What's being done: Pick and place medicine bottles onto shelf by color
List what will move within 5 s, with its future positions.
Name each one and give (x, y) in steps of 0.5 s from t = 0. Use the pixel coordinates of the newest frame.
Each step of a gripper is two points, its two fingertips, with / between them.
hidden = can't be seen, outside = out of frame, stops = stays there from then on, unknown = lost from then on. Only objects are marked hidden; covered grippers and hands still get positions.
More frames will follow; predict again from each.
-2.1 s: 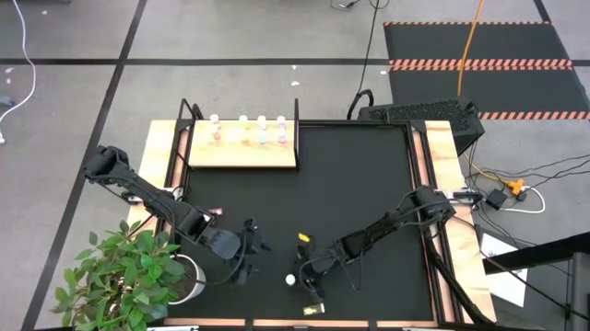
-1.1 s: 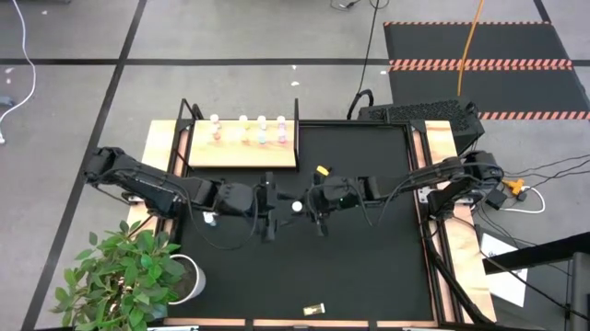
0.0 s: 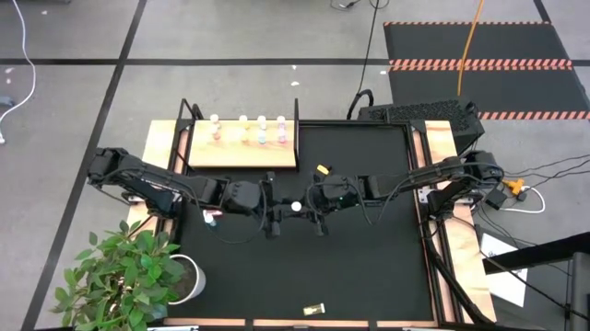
purple medicine bottle: (296, 208) (296, 208) (297, 209) (296, 209) (296, 206) (295, 191) (293, 177) (290, 167) (287, 157) (284, 149) (284, 149)
left gripper: (301, 201)/(301, 214) (301, 202)/(301, 214) (301, 203)/(301, 214) (301, 204)/(301, 214) (300, 201)/(300, 211) (298, 185)/(298, 196) (296, 171)/(296, 182) (292, 162)/(293, 172) (288, 153)/(290, 162) (284, 145)/(287, 154) (278, 144)/(282, 154)
right gripper: (293, 204)/(294, 214) (293, 204)/(294, 215) (293, 204)/(294, 215) (292, 202)/(294, 217) (293, 198)/(295, 217) (304, 190)/(304, 208) (315, 182)/(314, 199) (329, 174)/(326, 189) (343, 165)/(338, 180) (354, 159)/(347, 173) (352, 163)/(347, 177)

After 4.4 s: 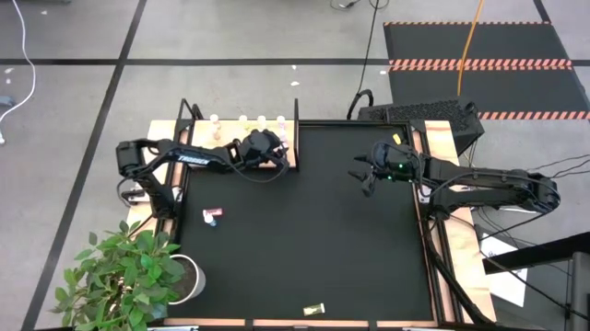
left gripper: (285, 145)/(288, 154) (279, 144)/(283, 154) (274, 143)/(278, 154) (263, 148)/(269, 159) (260, 179)/(262, 190) (260, 201)/(261, 213) (239, 208)/(237, 221) (218, 211)/(215, 225) (211, 213)/(206, 228) (219, 215)/(213, 229) (223, 217)/(217, 230)
right gripper: (354, 158)/(348, 172) (352, 162)/(347, 176) (350, 166)/(346, 180) (342, 179)/(340, 193) (323, 214)/(322, 229) (313, 249)/(314, 266) (284, 247)/(284, 266) (246, 229)/(248, 245) (224, 217)/(227, 232) (219, 211)/(220, 227) (215, 213)/(216, 228)

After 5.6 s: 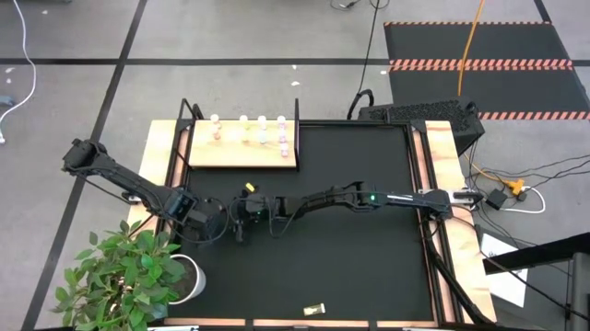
blue medicine bottle: hidden hidden hidden hidden hidden (222, 211) (236, 209) (260, 205) (275, 201) (278, 198) (281, 195)
left gripper: (223, 217)/(217, 231) (224, 215)/(218, 232) (225, 215)/(218, 232) (226, 216)/(219, 232) (226, 216)/(219, 233) (225, 215)/(219, 231) (229, 210)/(225, 226) (236, 202)/(236, 217) (247, 196)/(247, 211) (262, 192)/(260, 206) (278, 187)/(274, 201)
right gripper: (215, 211)/(216, 226) (214, 211)/(216, 225) (213, 212)/(215, 225) (213, 213)/(215, 223) (214, 212)/(216, 222) (218, 209)/(220, 219) (233, 205)/(235, 216) (257, 201)/(257, 212) (272, 197)/(272, 208) (275, 195)/(275, 205) (277, 192)/(277, 202)

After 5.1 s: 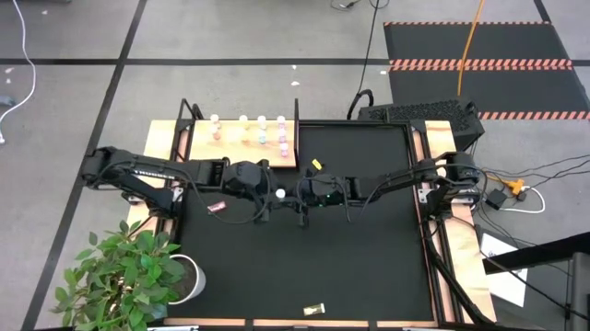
blue medicine bottle: (281, 195) (281, 195) (281, 195) (281, 195) (281, 190) (283, 191) (285, 194) (284, 193) (287, 188) (289, 183) (297, 165)
left gripper: (281, 187)/(277, 200) (282, 187)/(277, 200) (283, 187)/(279, 199) (283, 188)/(279, 199) (283, 183)/(279, 193) (280, 171)/(277, 178) (275, 160)/(274, 165) (269, 162)/(267, 168) (265, 165)/(263, 174) (260, 168)/(258, 181) (285, 142)/(288, 161)
right gripper: (277, 191)/(277, 201) (277, 191)/(277, 201) (277, 191)/(277, 201) (277, 190)/(277, 203) (277, 183)/(277, 198) (283, 177)/(281, 193) (288, 174)/(286, 191) (289, 183)/(285, 198) (292, 181)/(288, 193) (294, 179)/(290, 188) (301, 161)/(298, 171)

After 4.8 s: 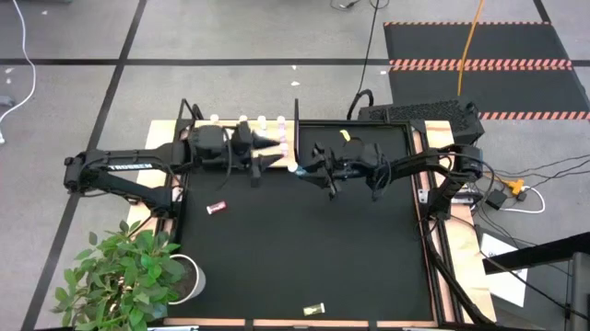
blue medicine bottle: (298, 170) (297, 156) (298, 157) (298, 157) (298, 155) (296, 150) (282, 145) (261, 141) (259, 144) stops
left gripper: (280, 143)/(284, 156) (292, 142)/(293, 167) (294, 142)/(295, 166) (300, 145)/(300, 162) (302, 146)/(302, 157) (297, 137)/(298, 147) (282, 131)/(284, 140) (262, 131)/(265, 138) (261, 137)/(264, 144) stops
right gripper: (301, 166)/(298, 177) (301, 154)/(298, 164) (302, 154)/(298, 165) (302, 154)/(298, 165) (302, 152)/(297, 163) (299, 147)/(295, 162) (302, 140)/(302, 157) (312, 133)/(315, 147) (321, 116)/(323, 131) stops

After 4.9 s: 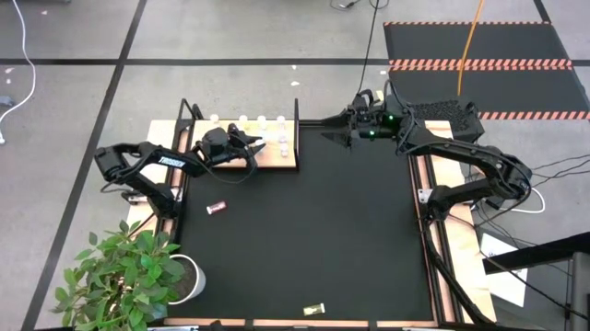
yellow medicine bottle: (313, 310) (313, 310) (313, 310) (313, 310) (313, 310) (313, 310) (313, 310) (309, 303) (305, 297) (301, 291) (296, 264)
left gripper: (264, 138)/(266, 144) (264, 137)/(266, 145) (258, 127)/(265, 138) (252, 116)/(263, 131) (255, 162)/(258, 174) (254, 197)/(251, 211) (257, 232)/(254, 246) (261, 238)/(255, 252) (266, 245)/(256, 258) (270, 251)/(257, 265) (278, 244)/(265, 270)
right gripper: (321, 120)/(322, 134) (321, 120)/(321, 134) (322, 130)/(323, 142) (323, 139)/(325, 150) (325, 175)/(324, 187) (330, 242)/(332, 255) (316, 303)/(321, 317) (311, 297)/(313, 310) (306, 291)/(305, 303) (301, 286)/(298, 295) (298, 258)/(293, 268)

